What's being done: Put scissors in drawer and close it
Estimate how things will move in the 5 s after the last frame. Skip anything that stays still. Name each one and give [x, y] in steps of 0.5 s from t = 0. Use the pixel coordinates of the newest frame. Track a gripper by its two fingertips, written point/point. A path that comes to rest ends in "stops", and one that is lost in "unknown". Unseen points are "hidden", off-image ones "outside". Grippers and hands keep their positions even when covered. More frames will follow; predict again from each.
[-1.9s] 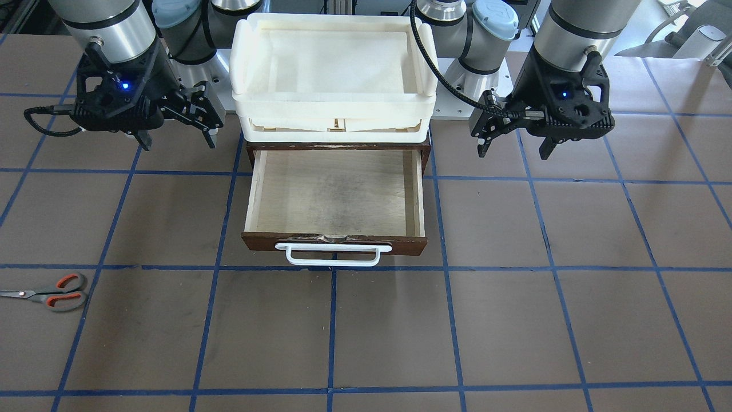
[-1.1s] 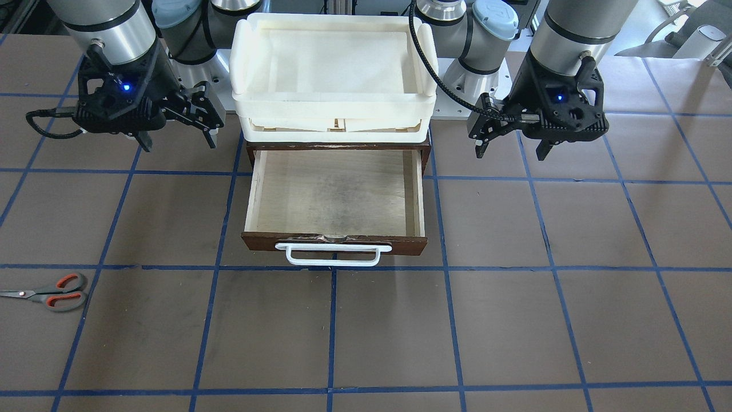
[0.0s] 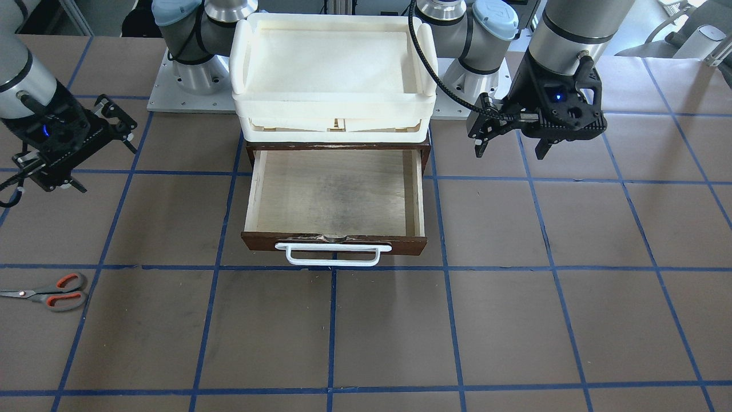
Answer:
scissors with orange and grey handles: [41, 293] [41, 293] [41, 293] [41, 293] [41, 293] [41, 293] [41, 293] [42, 292] [42, 290] [38, 286] [23, 272]
robot's right gripper: [141, 159]/[100, 195] [88, 211]/[62, 253] [59, 252]/[41, 293] [65, 264]/[50, 305] [71, 267]/[60, 307] [75, 267]/[65, 302] [70, 269]/[60, 301] [70, 270]/[61, 301] [70, 275]/[64, 297] [68, 279]/[64, 294] [48, 273]/[43, 287]

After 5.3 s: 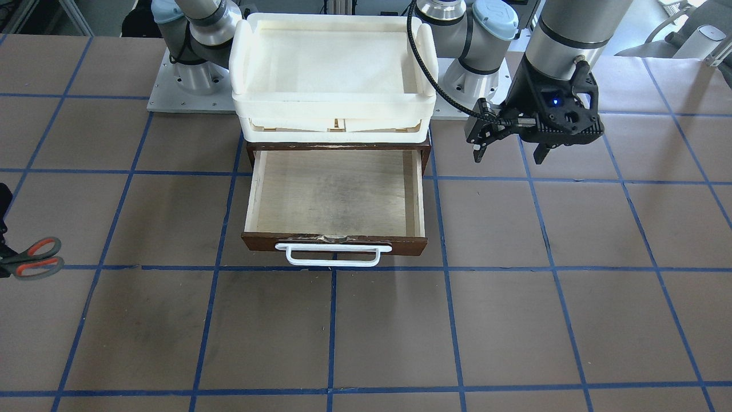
scissors with orange and grey handles: [14, 263] [71, 227] [154, 197] [254, 169] [297, 182] [336, 194] [339, 201] [341, 204] [343, 206] stops
robot's right gripper: [39, 258]/[34, 274] [77, 227]/[72, 245] [167, 190]/[164, 208] [260, 167]/[258, 184] [321, 172]/[320, 187] [339, 185]/[338, 200] [342, 192]/[341, 207] [343, 191]/[342, 206] [349, 189]/[348, 204] [349, 187]/[348, 206] [345, 173]/[341, 214]

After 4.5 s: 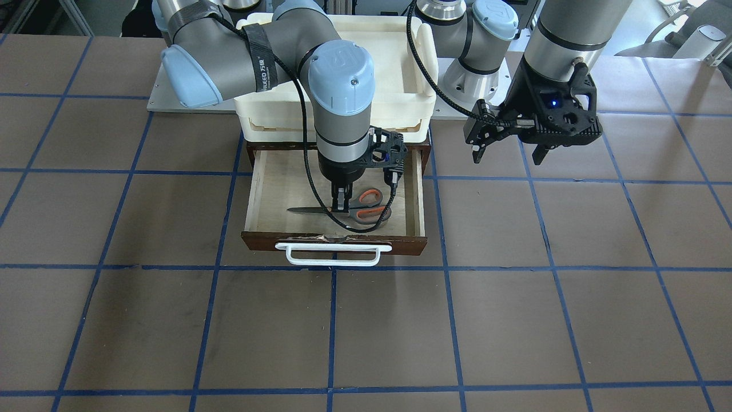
robot's left gripper: [536, 155]/[480, 156] [536, 156]/[480, 156] [538, 158]/[481, 158] [532, 172]/[477, 171] [517, 209]/[461, 209] [476, 237]/[421, 238] [437, 262]/[385, 268] [406, 277]/[358, 286] [400, 271]/[355, 280] [399, 261]/[355, 270] [401, 249]/[357, 258]
robot's right gripper: [349, 187]/[348, 206] [345, 173]/[341, 214] [265, 170]/[241, 213] [202, 152]/[153, 188] [209, 148]/[148, 166] [214, 133]/[152, 142] [212, 127]/[151, 131] stops

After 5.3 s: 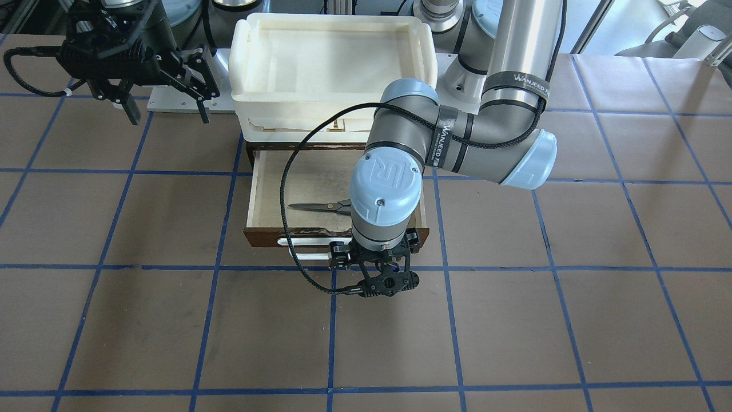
scissors with orange and grey handles: [347, 207] [347, 201] [348, 194] [348, 192] [348, 190] [348, 187] [348, 182] [348, 177] [348, 171] [348, 165] hidden
wooden drawer with white handle: [336, 199] [337, 193] [337, 188] [337, 185] [337, 183] [337, 180] [338, 175] [339, 170] [339, 165] [339, 160] [339, 156]
robot's left gripper: [402, 246]/[357, 255] [401, 237]/[357, 246] [402, 229]/[358, 239] [403, 221]/[359, 232] [403, 223]/[359, 234] [403, 220]/[361, 232] [404, 212]/[361, 225] [404, 205]/[362, 217] [405, 195]/[364, 208] [406, 188]/[366, 201] [406, 182]/[366, 195]

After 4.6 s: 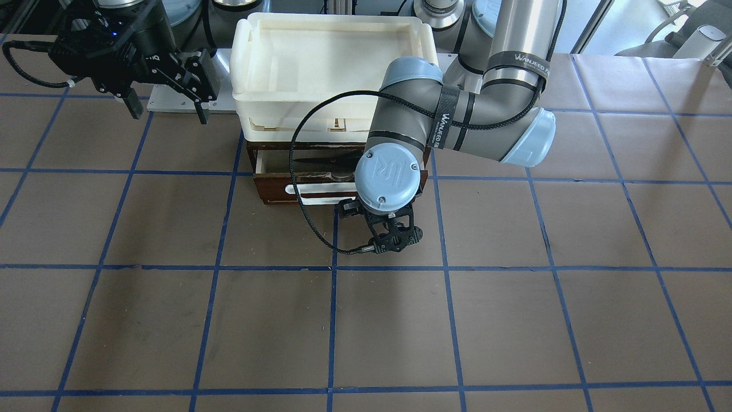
wooden drawer with white handle: [339, 159] [339, 154] [339, 150] [339, 146] [339, 143] stops
robot's left gripper: [407, 186]/[366, 199] [405, 179]/[366, 193] [406, 170]/[366, 185] [407, 165]/[368, 180] [406, 161]/[368, 177] [406, 156]/[367, 172] [406, 155]/[367, 171] [406, 175]/[365, 190] [427, 198]/[376, 205] [502, 200]/[443, 204] [567, 189]/[506, 191]

